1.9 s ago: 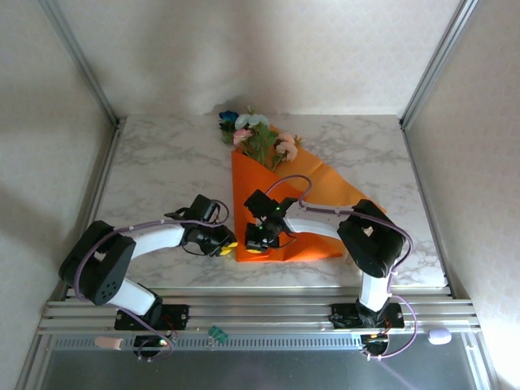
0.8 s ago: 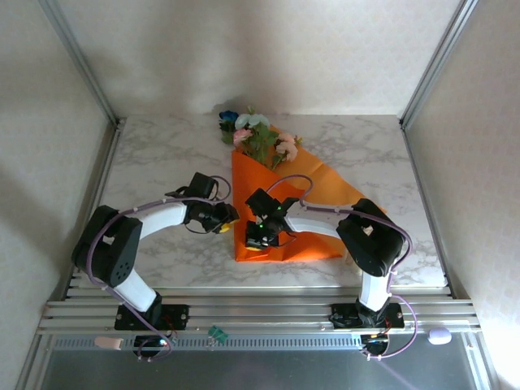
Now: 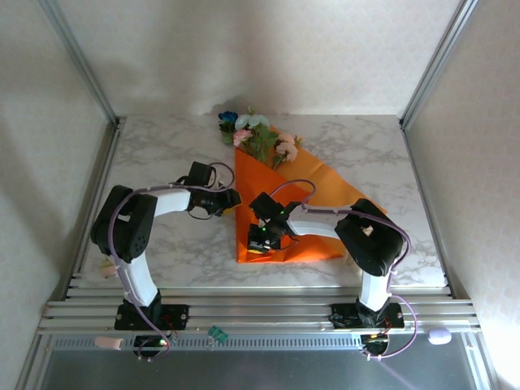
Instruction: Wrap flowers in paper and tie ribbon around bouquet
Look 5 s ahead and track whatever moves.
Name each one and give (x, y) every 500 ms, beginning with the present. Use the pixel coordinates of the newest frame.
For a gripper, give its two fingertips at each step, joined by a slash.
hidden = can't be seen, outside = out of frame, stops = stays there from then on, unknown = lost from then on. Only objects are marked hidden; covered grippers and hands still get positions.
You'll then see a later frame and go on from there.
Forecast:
orange wrapping paper: (294, 208) (294, 208) (294, 208) (294, 208) (294, 208) (293, 207) (290, 205) (288, 204) (286, 203) stops
robot's left gripper: (234, 208)/(240, 203) (233, 204)/(237, 200) (237, 201)/(241, 196) (240, 197)/(240, 196) (239, 195)/(241, 193) (241, 190)/(241, 190) (235, 187)/(236, 186) (235, 185)/(238, 182) (233, 177)/(237, 174) (235, 169)/(240, 164) (237, 158)/(240, 154)
robot's right gripper: (251, 251)/(251, 251) (251, 251)/(251, 251) (251, 251)/(251, 251) (251, 251)/(251, 251) (251, 250)/(252, 250) (249, 249)/(253, 250) (254, 245)/(261, 247) (259, 248)/(263, 249) (257, 248)/(258, 248) stops

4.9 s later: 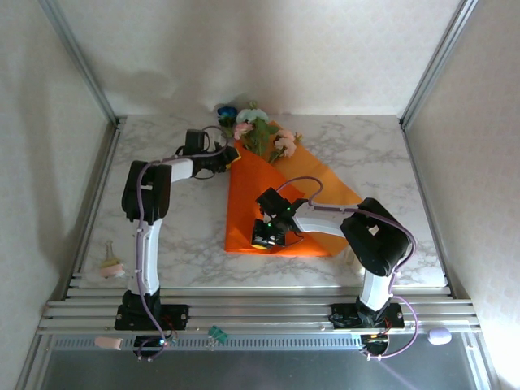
orange wrapping paper: (284, 202) (284, 202) (285, 202) (285, 202) (285, 202) (284, 202) (285, 202) (285, 203) (285, 203) (279, 204) (269, 205)
robot's left gripper: (237, 162)/(240, 158) (238, 152)/(241, 148) (238, 151)/(242, 144) (227, 178)/(233, 172) (228, 192)/(234, 188) (230, 197)/(237, 193) (236, 232)/(237, 231) (235, 236)/(236, 235) (252, 219)/(255, 217) (280, 226)/(283, 225) (242, 226)/(244, 225)
robot's right gripper: (254, 246)/(255, 246) (254, 246)/(255, 246) (254, 246)/(254, 246) (254, 246)/(254, 246) (253, 246)/(254, 246) (253, 246)/(254, 246) (253, 246)/(254, 246) (254, 246)/(254, 246) (287, 196)/(296, 200) (343, 192)/(352, 198) (315, 208)/(328, 213)

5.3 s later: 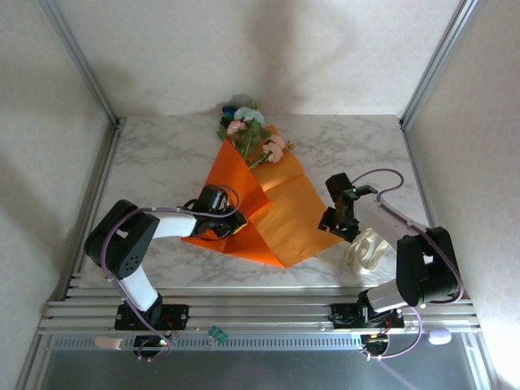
orange wrapping paper: (264, 206) (263, 205) (260, 200) (255, 194) (253, 190) (252, 190) stops
robot's left gripper: (243, 226)/(245, 224) (245, 226)/(247, 225) (262, 227)/(263, 226) (266, 224)/(267, 223) (248, 212)/(255, 206) (221, 222)/(231, 215) (218, 210)/(232, 203) (222, 209)/(236, 202) (225, 213)/(229, 211) stops
robot's right gripper: (326, 230)/(342, 237) (328, 230)/(334, 233) (314, 191)/(315, 191) (278, 158)/(278, 159) (260, 154)/(260, 154) (249, 152)/(249, 152) (238, 154)/(238, 154) (234, 155)/(234, 155) (232, 155)/(238, 158) (263, 167)/(273, 172) (259, 178)/(267, 182)

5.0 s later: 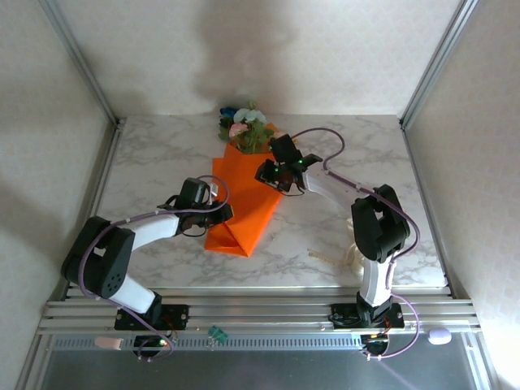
robot's left gripper: (226, 215)/(231, 213) (230, 211)/(234, 209) (229, 210)/(234, 208) (213, 207)/(222, 204) (231, 219)/(238, 214) (226, 224)/(232, 221) stops
robot's right gripper: (259, 178)/(268, 182) (257, 177)/(265, 181) (258, 181)/(265, 186) (263, 193)/(268, 197) (263, 194)/(268, 198) (264, 186)/(274, 193) (265, 209)/(275, 216) (258, 223)/(265, 228) (260, 224)/(263, 226) (267, 216)/(267, 216) (270, 205)/(275, 210)

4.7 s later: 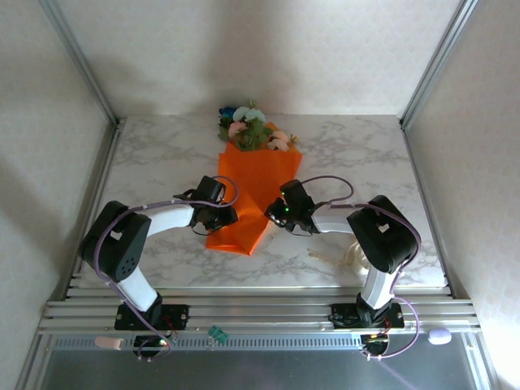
robot's left gripper: (229, 222)/(234, 220) (229, 223)/(234, 220) (229, 222)/(234, 220) (229, 222)/(234, 220) (230, 222)/(234, 220) (230, 222)/(234, 220) (230, 222)/(235, 220) (230, 222)/(235, 220) (230, 222)/(235, 220) (231, 221)/(236, 219) (239, 199)/(253, 193)
robot's right gripper: (267, 214)/(269, 216) (274, 206)/(274, 207) (278, 197)/(278, 197) (282, 186)/(283, 187) (283, 177)/(286, 181) (286, 168)/(290, 173) (290, 161)/(295, 168) (293, 159)/(295, 163) (297, 152)/(300, 156) (310, 146)/(320, 160) (354, 194)/(366, 206)

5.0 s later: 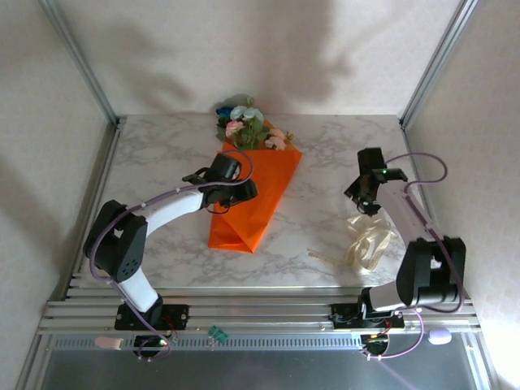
cream satin ribbon: (366, 243) (364, 239) (362, 235) (360, 232) (320, 213) (279, 194) (264, 203) (261, 206) (261, 206) (264, 206) (266, 205)
robot's left gripper: (240, 198)/(254, 193) (313, 252)/(327, 262) (332, 258)/(342, 274) (317, 228)/(317, 228) (265, 168)/(265, 168) (271, 173)/(271, 173) (231, 205)/(239, 204) (227, 202)/(240, 199) (245, 198)/(245, 198) (304, 198)/(304, 198) (290, 198)/(309, 197)
robot's right gripper: (353, 196)/(366, 207) (365, 207)/(376, 219) (371, 197)/(383, 210) (366, 196)/(378, 208) (327, 209)/(341, 219) (295, 196)/(306, 204) (289, 194)/(301, 200) (276, 190)/(288, 194) (278, 193)/(290, 198) (318, 182)/(329, 189) (342, 190)/(354, 199)

